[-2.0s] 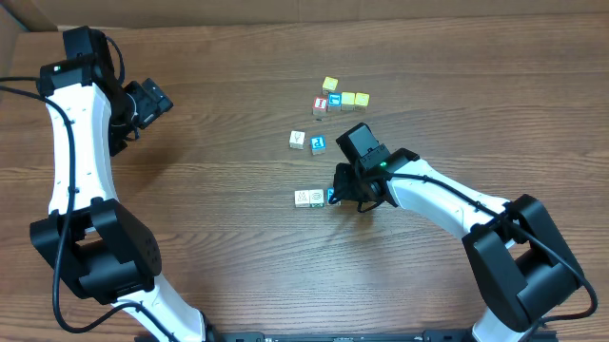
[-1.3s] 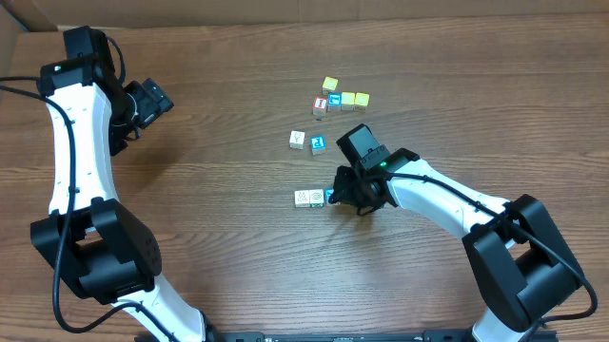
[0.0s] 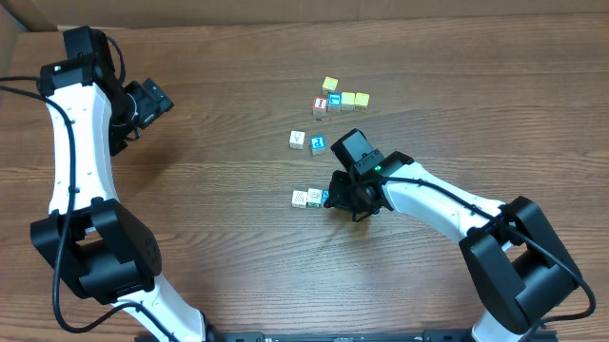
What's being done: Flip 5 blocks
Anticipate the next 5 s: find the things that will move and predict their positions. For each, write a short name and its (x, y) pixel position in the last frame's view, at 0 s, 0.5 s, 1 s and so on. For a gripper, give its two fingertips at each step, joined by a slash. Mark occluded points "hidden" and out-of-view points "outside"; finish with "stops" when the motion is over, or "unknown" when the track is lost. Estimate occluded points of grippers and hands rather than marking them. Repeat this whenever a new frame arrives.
robot's right gripper: (339, 202)/(339, 202) (352, 187)/(352, 187) (342, 190)/(342, 190) (338, 189)/(338, 189) (340, 174)/(342, 175) (342, 160)/(348, 161) (378, 80)/(402, 84) (359, 85)/(389, 85) (328, 104)/(356, 102) (337, 94)/(371, 93) (351, 79)/(384, 79)

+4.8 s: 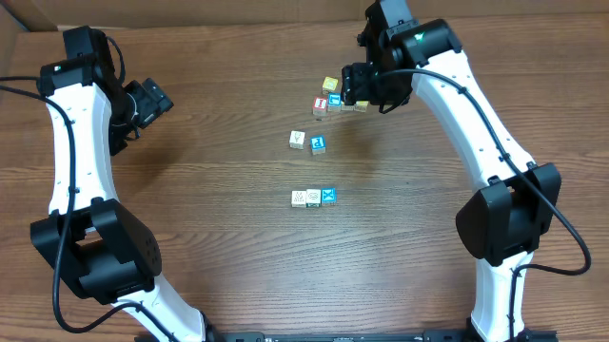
robot's right gripper: (344, 97)/(376, 97) (357, 60)/(394, 61) (344, 66)/(382, 67) (316, 122)/(347, 118) (314, 144)/(333, 140) (309, 146)/(332, 142) (306, 150)/(325, 145) (311, 148)/(327, 145) (311, 146)/(327, 143) (313, 146)/(326, 143) (265, 177)/(280, 174)

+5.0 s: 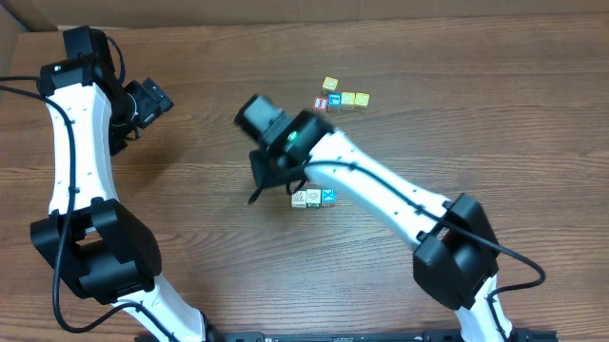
robot's right gripper: (265, 177)/(280, 174) (272, 199)/(286, 197) (267, 197)/(289, 193) (261, 177)/(268, 176) (276, 186)/(279, 185) (273, 191)/(280, 189) (263, 198)/(266, 196) (273, 218)/(275, 217) (277, 217)/(279, 216) (264, 204)/(265, 203) (267, 205)/(268, 205)

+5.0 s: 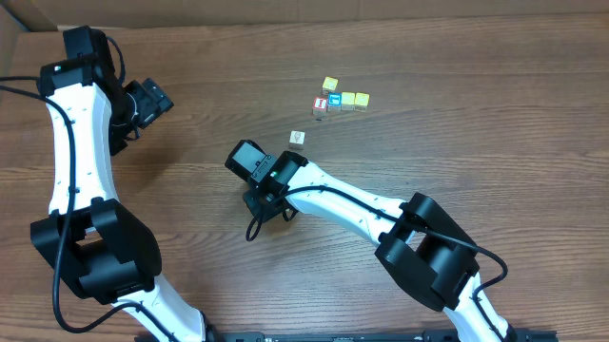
robot's right gripper: (267, 205)/(268, 205) (274, 205)/(275, 204) (268, 199)/(269, 198) (280, 107)/(311, 102) (281, 130)/(308, 130) (278, 140)/(305, 139) (285, 139)/(307, 141) (290, 136)/(305, 137) (291, 137)/(306, 137) (297, 142)/(310, 142) (335, 127)/(349, 127)

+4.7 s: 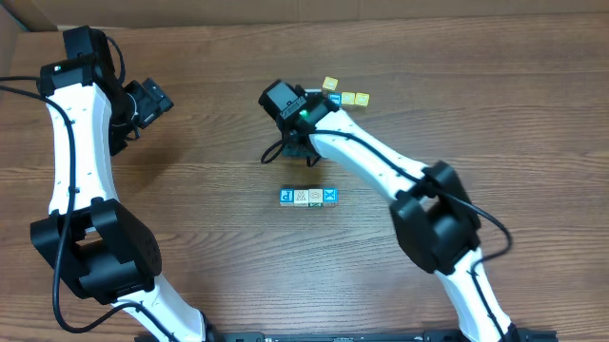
white ice cream block: hidden hidden (364, 174) (357, 189) (354, 196) (354, 198) (354, 199) (352, 197) stops
robot's right gripper: (303, 143)/(317, 143) (359, 133)/(372, 134) (359, 169)/(371, 170) (350, 190)/(363, 190) (344, 190)/(362, 190) (347, 185)/(368, 185) (375, 192)/(375, 192) (365, 204)/(366, 204) (360, 197)/(364, 198) (363, 191)/(368, 192) (362, 192)/(363, 192)

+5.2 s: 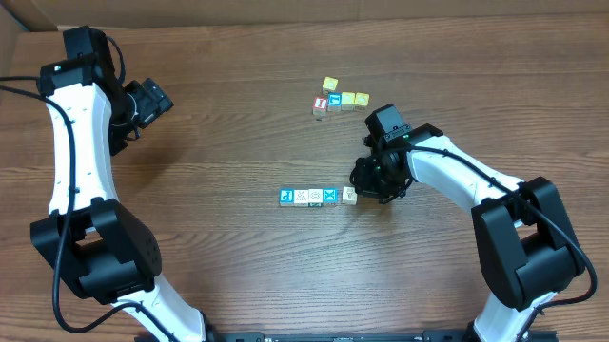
robot's left gripper: (129, 142)/(165, 111) (129, 142)/(165, 111) (129, 142)/(165, 111) (129, 142)/(165, 111) (129, 142)/(165, 111) (129, 142)/(165, 111) (129, 142)/(165, 111) (129, 142)/(165, 111) (129, 142)/(165, 111) (129, 142)/(165, 111) (126, 130)/(161, 99)
robot's right gripper: (360, 193)/(361, 193) (355, 195)/(357, 195) (349, 199)/(353, 199) (371, 194)/(377, 196) (387, 175)/(425, 189) (387, 175)/(425, 189) (387, 174)/(424, 188) (385, 165)/(422, 178) (386, 168)/(419, 179) (392, 176)/(417, 186) (389, 188)/(389, 188)

